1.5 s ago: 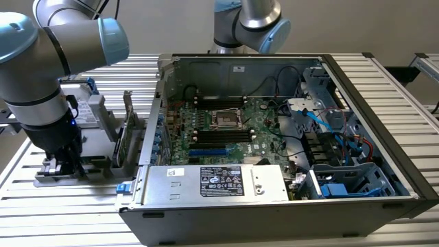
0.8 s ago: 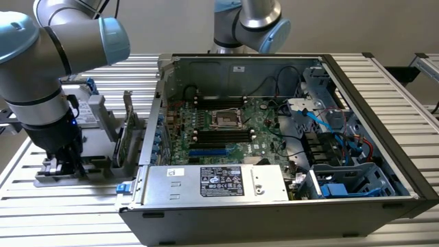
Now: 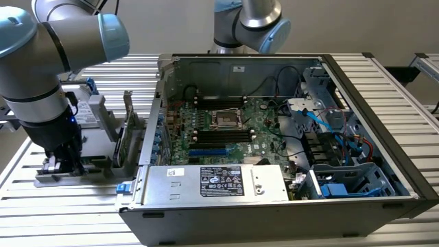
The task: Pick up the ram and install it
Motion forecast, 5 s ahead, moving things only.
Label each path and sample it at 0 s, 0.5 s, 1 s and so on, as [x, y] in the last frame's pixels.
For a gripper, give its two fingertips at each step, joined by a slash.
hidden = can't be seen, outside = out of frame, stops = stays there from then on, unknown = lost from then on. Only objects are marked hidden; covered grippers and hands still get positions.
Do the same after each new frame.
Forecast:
green RAM stick: [70, 172] [70, 171] [69, 170] [69, 169] [68, 168] [68, 168] [66, 164] [63, 160] [61, 155] [63, 149] [68, 143]
gripper: [78, 172]/[77, 173] [77, 171]/[76, 172] [77, 170]/[76, 172] [76, 169]/[76, 171] [76, 168]/[75, 170] [75, 167]/[75, 168] [74, 165]/[73, 166] [70, 160]/[69, 161] [69, 154]/[68, 156] [73, 149]/[72, 150] [77, 143]/[77, 145]

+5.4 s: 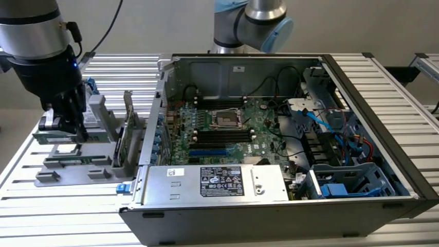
green RAM stick: [71, 138] [75, 132] [81, 125] [87, 117] [97, 108] [109, 106] [120, 105] [132, 105] [147, 104] [163, 104] [177, 103]
gripper: [81, 138]/[80, 140] [85, 131]/[85, 133] [91, 124]/[90, 125] [99, 116]/[99, 117] [108, 108]/[108, 110] [121, 106]/[120, 107] [134, 105]/[134, 107] [148, 105]/[148, 106] [161, 105]/[161, 106] [174, 104]/[174, 106] [188, 104]/[188, 105]

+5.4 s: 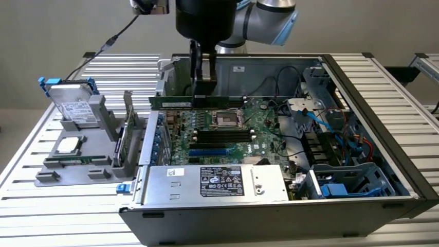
green RAM stick: [189, 103] [203, 102] [216, 102] [228, 102] [239, 101] [243, 100] [241, 96] [236, 93] [229, 91] [226, 90] [225, 89]
gripper: [198, 103]/[199, 105] [212, 103]/[212, 104] [224, 103]/[225, 104] [237, 102]/[238, 104] [249, 103]/[250, 104] [251, 100]/[252, 101] [249, 96]/[249, 97] [244, 93]/[244, 94] [236, 92]/[237, 93] [232, 90]/[233, 91] [232, 89]/[232, 90]

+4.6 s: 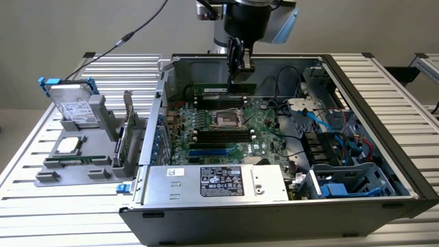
green RAM stick: [225, 89] [225, 89] [225, 89] [225, 89] [225, 90] [225, 91] [225, 95] [225, 98] [225, 102] [226, 106] [226, 110]
gripper: [232, 89]/[232, 90] [232, 89]/[232, 90] [232, 89]/[232, 90] [232, 89]/[232, 90] [232, 89]/[232, 90] [232, 91]/[232, 92] [232, 95]/[232, 96] [232, 98]/[232, 99] [232, 102]/[232, 103] [232, 106]/[232, 107] [232, 110]/[232, 111]

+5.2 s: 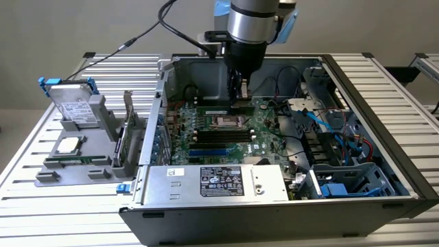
green RAM stick: [226, 111] [225, 114] [225, 117] [225, 120] [225, 123] [225, 126] [224, 128] stops
gripper: [232, 111]/[232, 113] [231, 114]/[232, 116] [231, 118]/[232, 119] [231, 120]/[231, 121] [231, 123]/[231, 124] [231, 126]/[231, 127] [230, 128]/[231, 129] stops

